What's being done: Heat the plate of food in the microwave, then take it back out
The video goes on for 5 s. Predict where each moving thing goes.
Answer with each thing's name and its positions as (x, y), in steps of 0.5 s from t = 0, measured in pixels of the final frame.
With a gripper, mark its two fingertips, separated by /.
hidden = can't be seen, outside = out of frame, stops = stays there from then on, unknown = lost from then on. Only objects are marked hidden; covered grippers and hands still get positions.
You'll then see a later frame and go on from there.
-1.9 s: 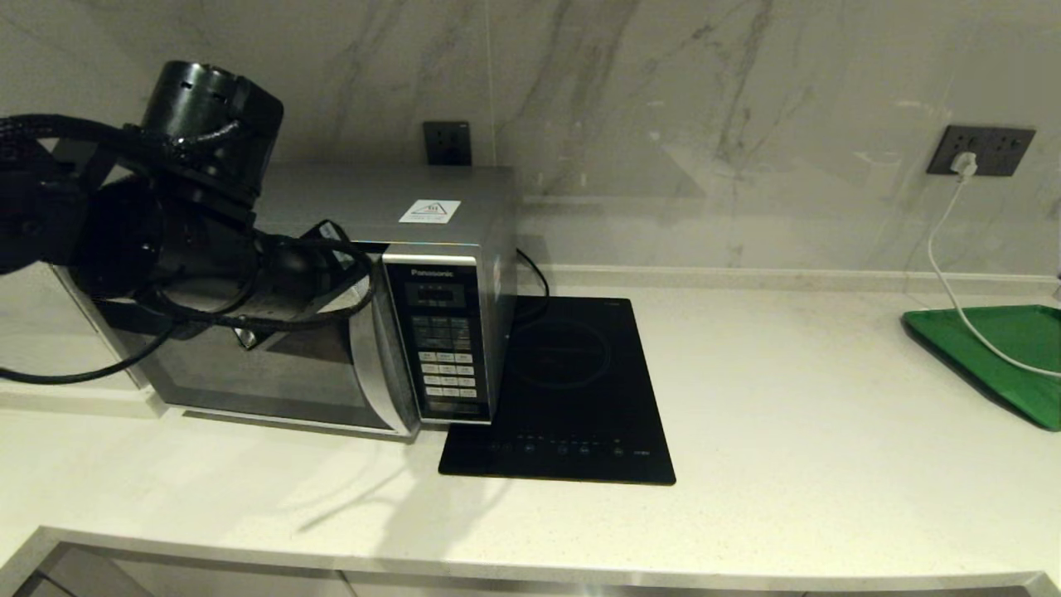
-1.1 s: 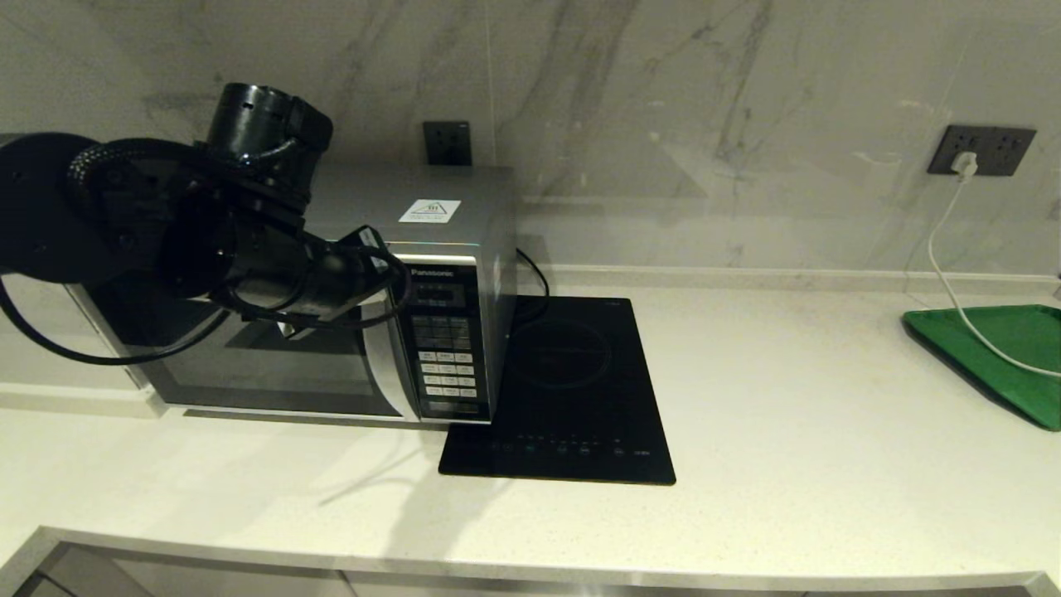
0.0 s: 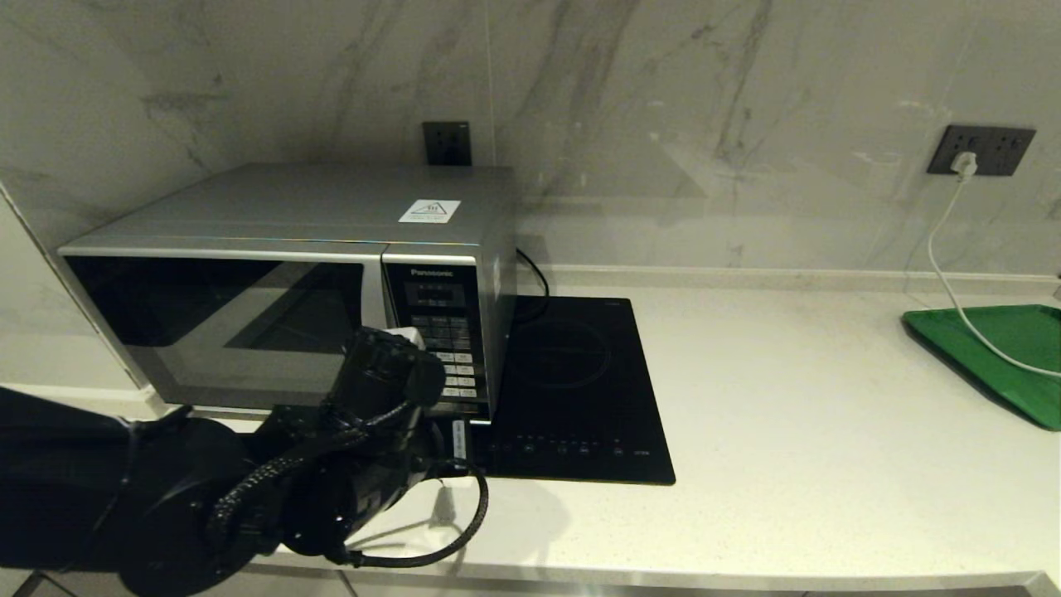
robot's left gripper: (457, 429)/(460, 429) (486, 450)/(488, 450) (478, 432)/(480, 431) (482, 411)/(484, 411) (476, 407)/(477, 407) (476, 410)/(478, 410) (476, 410)/(478, 409) (447, 454)/(449, 454) (384, 411)/(386, 411) (109, 325)/(113, 324) outside

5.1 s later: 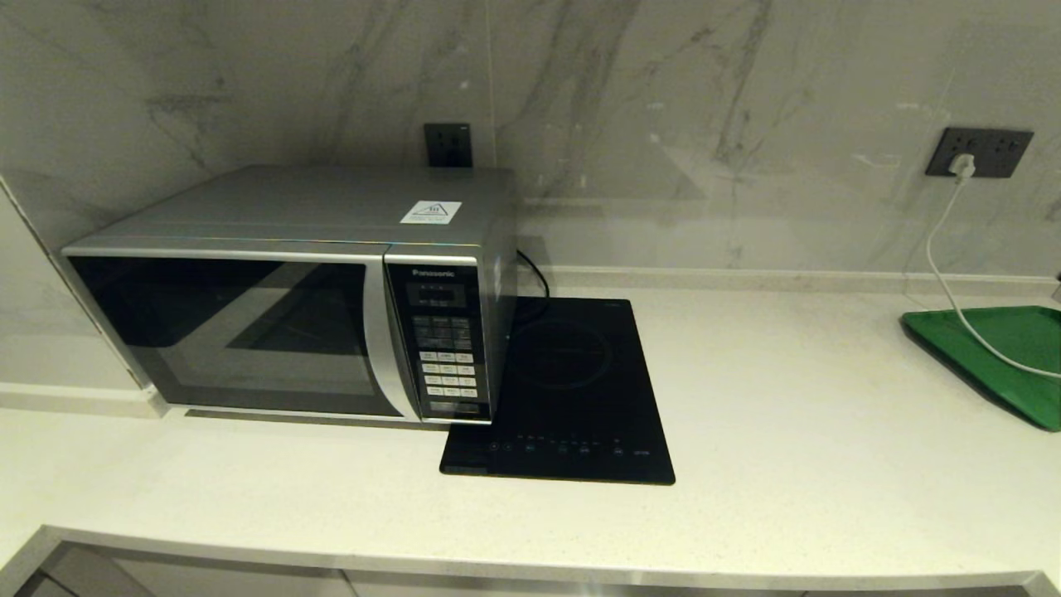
robot's left gripper: outside outside outside outside outside outside (148, 450)/(174, 458) (301, 378)/(309, 392) (361, 402)/(359, 439) (377, 382)/(378, 416) (380, 370)/(386, 408)

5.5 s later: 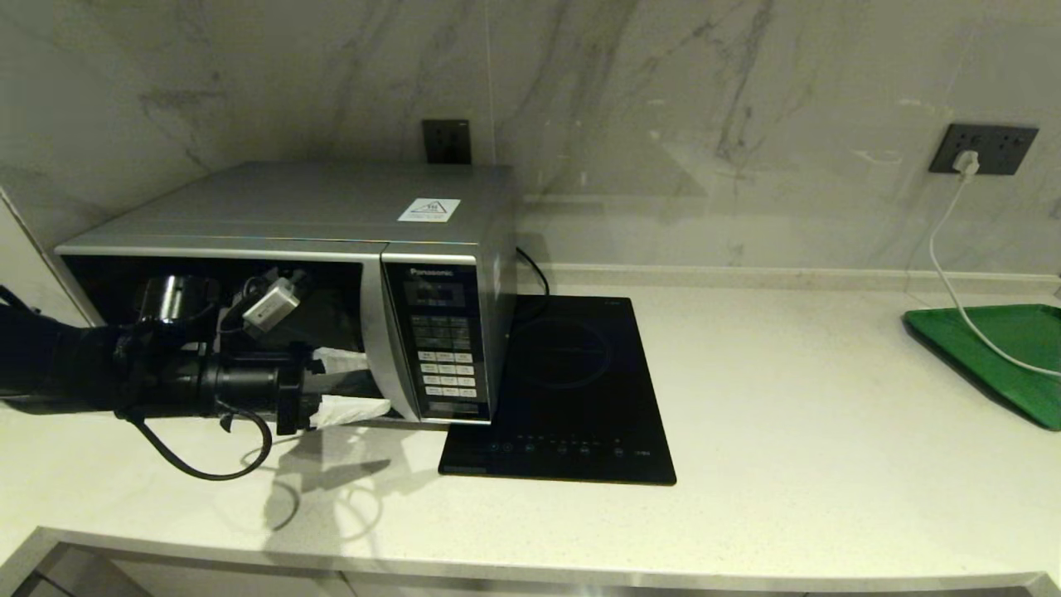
silver microwave door with dark window: (254, 333) (254, 333) (254, 333) (254, 333) (252, 336) (248, 342) (240, 349) (233, 354) stops
robot's left gripper: (392, 363)/(398, 405) (406, 371)/(409, 410) (405, 363)/(405, 399) (401, 362)/(397, 397) (398, 394)/(389, 414) (395, 396)/(385, 415) (366, 433)/(351, 449) (316, 438)/(319, 453) (190, 432)/(211, 441) (68, 285)/(70, 287) (164, 206)/(166, 206)

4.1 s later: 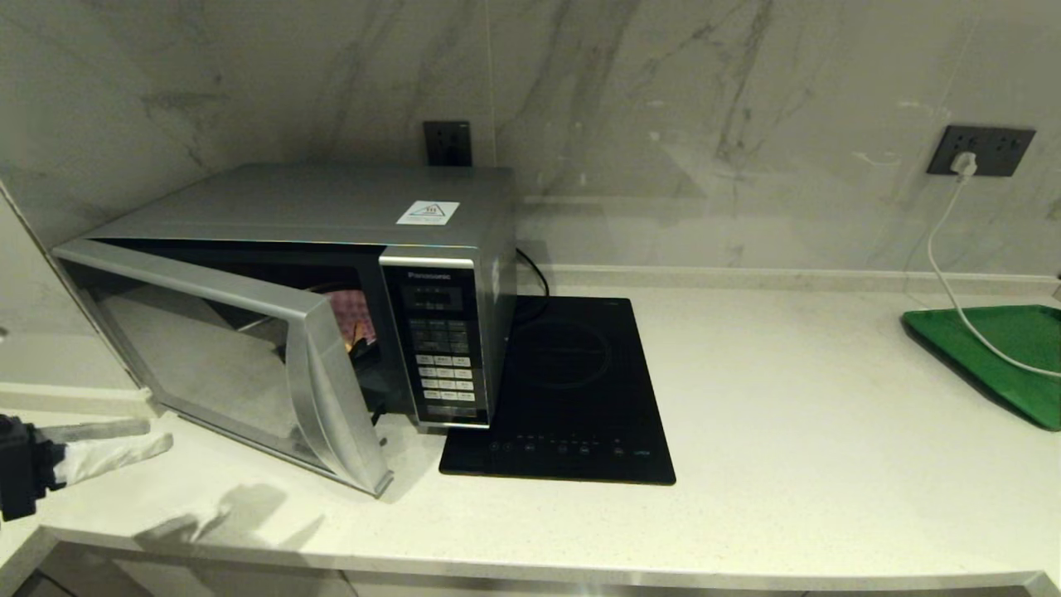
silver microwave door with dark window: (232, 355) (232, 355) (232, 355) (232, 355) (232, 355) (216, 380) (193, 413) (171, 447) stops
robot's left gripper: (168, 421)/(186, 431) (63, 243)/(64, 243) (203, 199)/(205, 199) (282, 217)/(285, 217) (317, 258)/(319, 258) (293, 290)/(296, 290) (201, 291)/(204, 291) (109, 297)/(112, 297) (130, 327)/(133, 327) (7, 299)/(11, 299) (112, 281)/(115, 282)

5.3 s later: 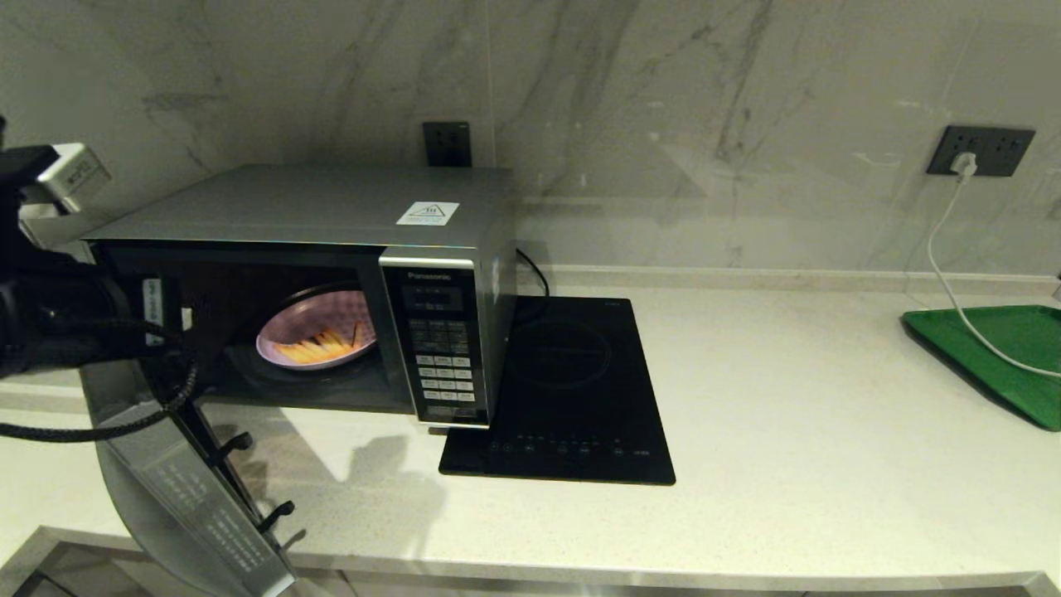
silver microwave door with dark window: (169, 449) (137, 454) (84, 448) (66, 433) (64, 427) (62, 421) stops
robot's left gripper: (205, 313)/(208, 313) (176, 334)/(179, 334) (46, 393)/(50, 393) outside outside (1, 418)/(5, 417) (144, 429)/(147, 428) (254, 388)/(256, 386) (290, 385)/(317, 343) (297, 401)/(331, 345) (296, 412)/(333, 351)

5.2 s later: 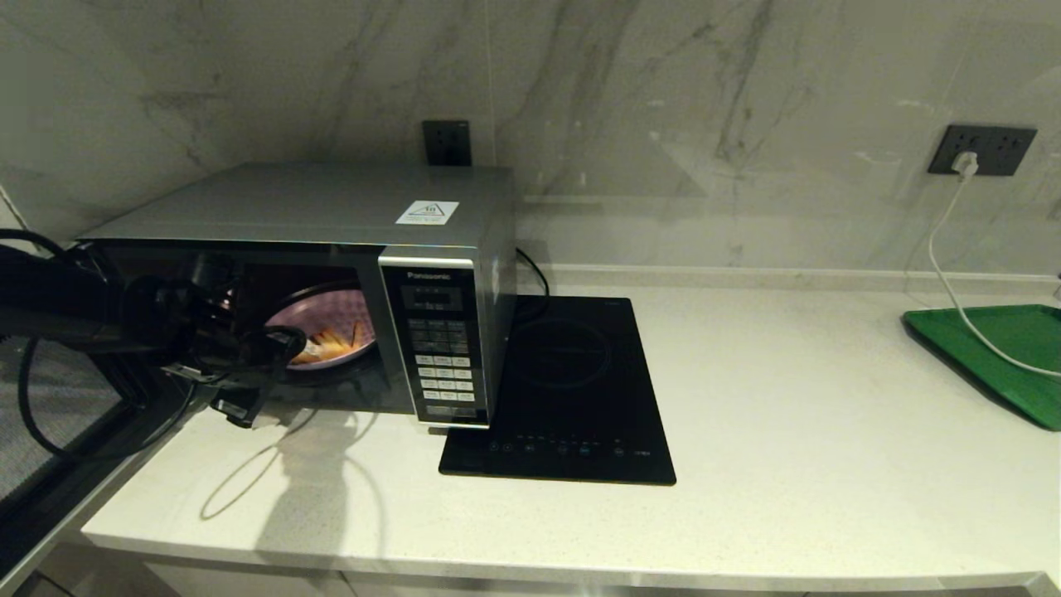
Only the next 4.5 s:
purple plate of fries: (323, 330) (321, 331) (321, 334) (323, 339) (321, 338) (306, 354) (296, 379) (303, 409) (316, 454) (323, 484)
robot's left gripper: (297, 415)/(334, 352) (296, 421)/(329, 355) (301, 407)/(320, 367) (309, 377)/(312, 371) (307, 368)/(309, 362) (277, 383)/(280, 377) (255, 411)/(258, 404) (249, 451)/(253, 444) (248, 496)/(252, 489) (268, 542)/(273, 535)

